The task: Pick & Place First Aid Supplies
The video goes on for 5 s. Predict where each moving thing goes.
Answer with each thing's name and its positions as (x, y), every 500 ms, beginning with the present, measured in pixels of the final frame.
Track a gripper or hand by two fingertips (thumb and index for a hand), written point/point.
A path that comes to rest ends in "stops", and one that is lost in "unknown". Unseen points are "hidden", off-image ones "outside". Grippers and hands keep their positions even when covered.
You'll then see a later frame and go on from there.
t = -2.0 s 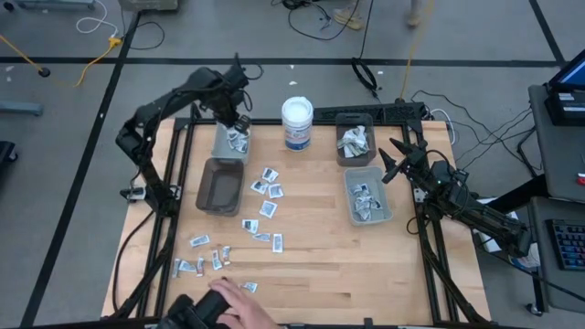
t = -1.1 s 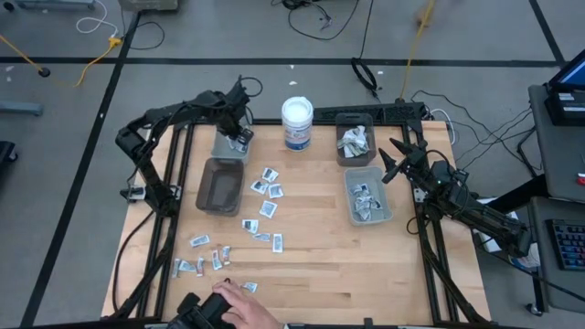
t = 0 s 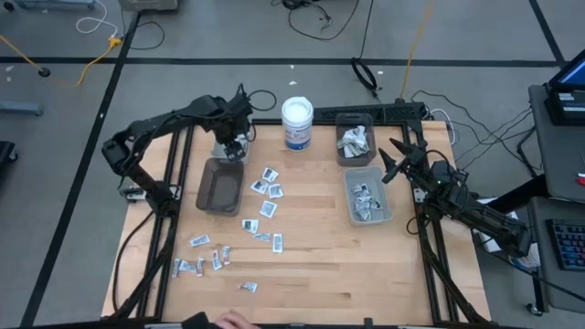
robot's left gripper: (230, 140)/(235, 150) (246, 162)/(250, 173) (252, 190)/(253, 203) (266, 197)/(266, 210) (270, 198)/(270, 211) (268, 203)/(269, 215) (272, 207)/(273, 218) (271, 216)/(271, 216) (270, 209)/(270, 209) (266, 198)/(266, 198) (249, 152)/(249, 152)

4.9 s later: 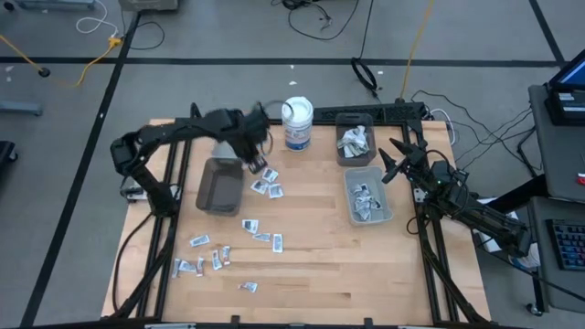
human hand: outside (207, 327)/(202, 297) (219, 310)/(215, 286) (219, 313)/(214, 289) (219, 316)/(212, 291) (219, 327)/(209, 318) outside outside outside outside outside
robot's left gripper: (254, 160)/(254, 160) (232, 132)/(232, 132) (234, 133)/(234, 133) (236, 133)/(238, 135) (233, 129)/(241, 134) (227, 138)/(230, 148) (233, 148)/(235, 159) (247, 176)/(246, 188) (253, 207)/(250, 219) (252, 218)/(248, 230) (251, 225)/(248, 236)

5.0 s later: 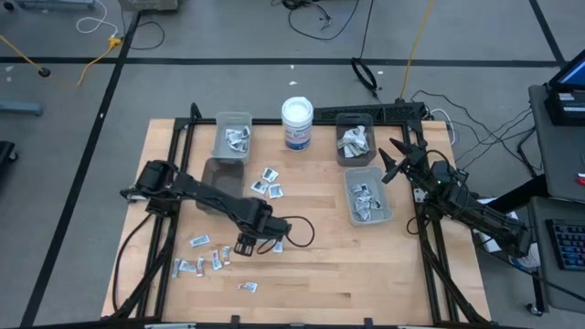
human hand: outside outside outside outside outside (219, 327)/(210, 326) (208, 321)/(199, 311) (213, 303)/(205, 288) (216, 298)/(209, 283) (211, 308)/(203, 292) (212, 327)/(203, 317)
robot's left gripper: (251, 225)/(248, 236) (252, 225)/(249, 235) (252, 229)/(252, 230) (257, 219)/(257, 219) (256, 196)/(256, 196) (249, 157)/(249, 157) (232, 125)/(232, 125) (234, 131)/(235, 131) (233, 130)/(237, 132) (231, 126)/(239, 131) (227, 133)/(233, 141)

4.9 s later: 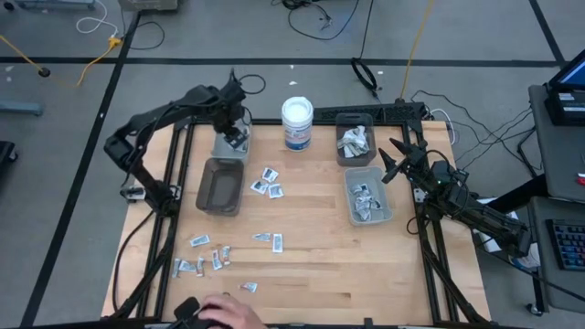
human hand: (208, 327)/(199, 314) (227, 327)/(218, 326) outside outside outside outside outside outside outside outside (222, 325)/(212, 307)
robot's left gripper: (228, 131)/(234, 139) (233, 140)/(237, 150) (252, 158)/(253, 169) (259, 176)/(258, 187) (268, 182)/(267, 193) (275, 187)/(274, 197) (275, 194)/(275, 194) (273, 190)/(273, 190) (261, 181)/(261, 181) (253, 164)/(253, 164) (233, 136)/(234, 137)

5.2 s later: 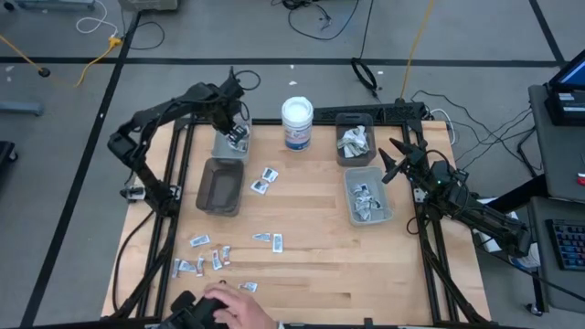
human hand: (214, 315)/(205, 294) (221, 304)/(212, 285) (220, 304)/(212, 286) (216, 311)/(207, 292) (217, 320)/(208, 302) (229, 327)/(221, 320) outside outside outside outside outside
robot's left gripper: (228, 131)/(229, 132) (231, 136)/(232, 136) (230, 135)/(235, 138) (228, 130)/(236, 136) (224, 130)/(232, 136) (243, 138)/(248, 146) (256, 161)/(259, 172) (257, 173)/(259, 183) (259, 184)/(260, 194) (261, 191)/(261, 194) (263, 190)/(263, 190)

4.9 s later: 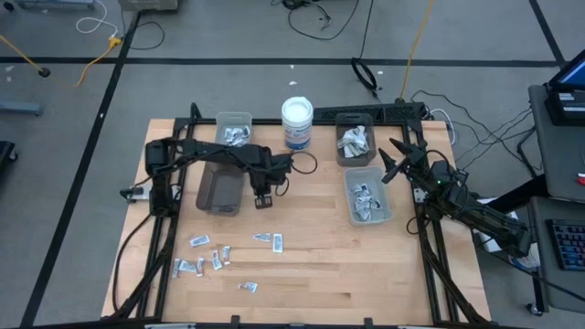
human hand: outside outside outside outside (207, 322)/(199, 296) (220, 312)/(213, 288) (221, 315)/(214, 296) (219, 321)/(211, 308) (217, 327)/(208, 320) outside outside
robot's left gripper: (263, 193)/(263, 194) (256, 184)/(256, 184) (247, 175)/(247, 175) (231, 142)/(231, 142) (226, 132)/(226, 133) (230, 139)/(230, 139) (226, 136)/(232, 141) (227, 131)/(234, 139) (224, 136)/(232, 144) (249, 138)/(255, 147) (265, 155)/(269, 165)

